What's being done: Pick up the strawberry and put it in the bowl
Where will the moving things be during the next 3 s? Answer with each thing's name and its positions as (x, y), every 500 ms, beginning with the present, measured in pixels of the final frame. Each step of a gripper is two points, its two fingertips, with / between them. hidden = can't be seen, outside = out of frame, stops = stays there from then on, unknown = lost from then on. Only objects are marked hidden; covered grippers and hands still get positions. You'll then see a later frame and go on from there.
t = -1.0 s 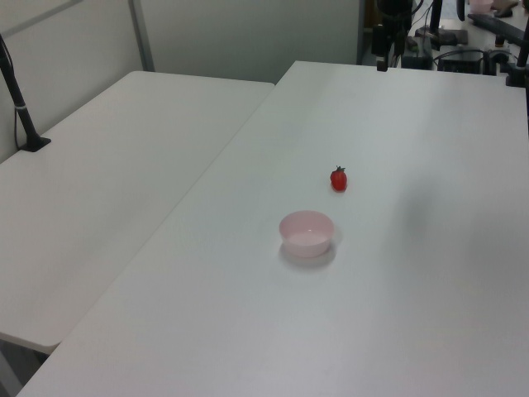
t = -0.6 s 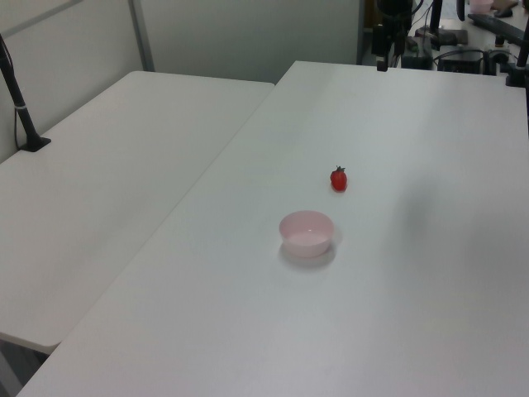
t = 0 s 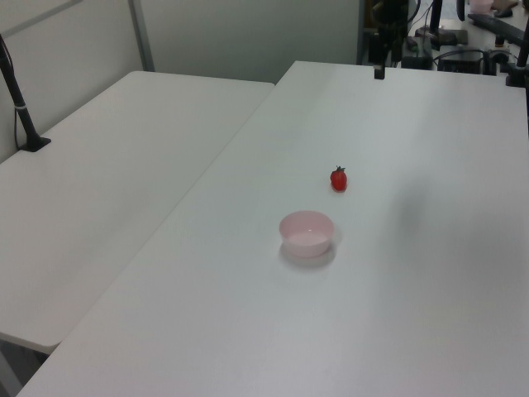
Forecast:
red strawberry: (339, 179) (339, 179) (339, 180) (335, 181) (329, 183) (318, 195) (312, 232)
gripper: (395, 62)/(379, 78) (367, 104)/(350, 121) (353, 147)/(332, 162) (341, 178)/(322, 190) (330, 176)/(319, 183) (316, 191)/(304, 199) (317, 191)/(295, 209)

